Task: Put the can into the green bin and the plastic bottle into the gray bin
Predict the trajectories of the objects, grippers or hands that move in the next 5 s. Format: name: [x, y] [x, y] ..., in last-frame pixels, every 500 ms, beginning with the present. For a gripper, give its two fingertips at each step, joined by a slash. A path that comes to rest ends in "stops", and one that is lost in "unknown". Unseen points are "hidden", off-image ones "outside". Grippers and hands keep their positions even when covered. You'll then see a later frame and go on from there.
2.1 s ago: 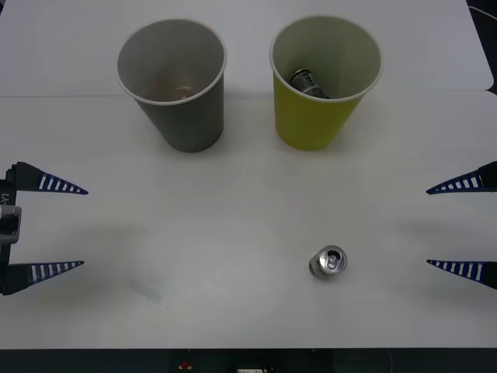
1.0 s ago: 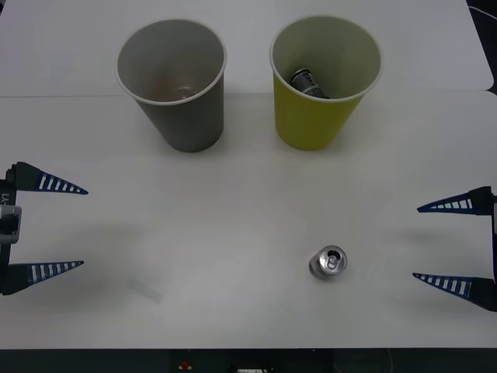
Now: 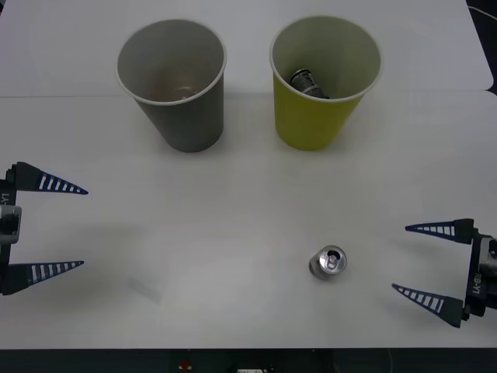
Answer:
black Pepsi can with silver top: [328, 263] [328, 263] [328, 263] [328, 263] [328, 263] [324, 260] [332, 256] [351, 250] [375, 247] [400, 244] [421, 237]
robot's right gripper: [396, 284]/[407, 231] [377, 296]/[388, 245] [354, 298]/[365, 248] [329, 293]/[341, 244] [300, 288]/[314, 240] [297, 272]/[307, 243] [305, 252]/[306, 249] [325, 247]/[326, 244] [357, 245]/[358, 242] [380, 240]/[381, 237] [399, 231]/[400, 228]

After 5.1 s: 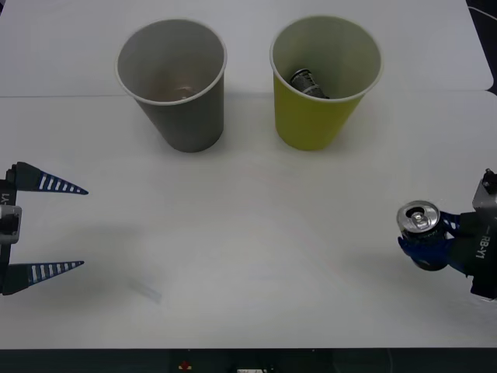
black Pepsi can with silver top: [423, 235] [424, 187] [424, 138] [423, 88] [397, 27] [358, 15] [346, 15] [336, 52] [326, 81] stops
robot's right gripper: [402, 229]/[403, 226] [409, 209]/[411, 206] [408, 155]/[410, 152] [401, 81]/[403, 79] [376, 21]/[379, 19] [337, 5]/[340, 4] [329, 6]/[332, 5] [321, 14]/outside [315, 18]/outside [316, 9]/outside [338, 40]/[389, 3]

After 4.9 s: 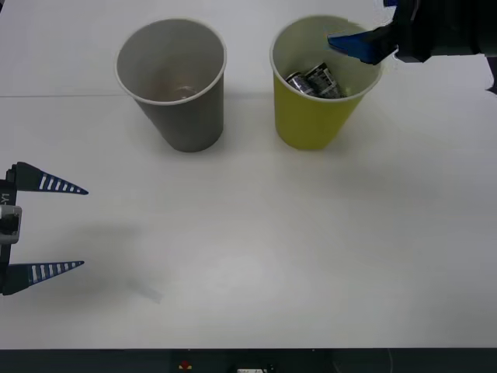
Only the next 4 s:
robot's right gripper: [334, 35]/outside [356, 107]/[399, 63] [363, 165]/[397, 115] [372, 206]/[398, 152] [376, 234]/[394, 181] [395, 253]/[406, 197] [416, 262]/[418, 202] [430, 271]/[427, 207] [434, 266]/[431, 201]

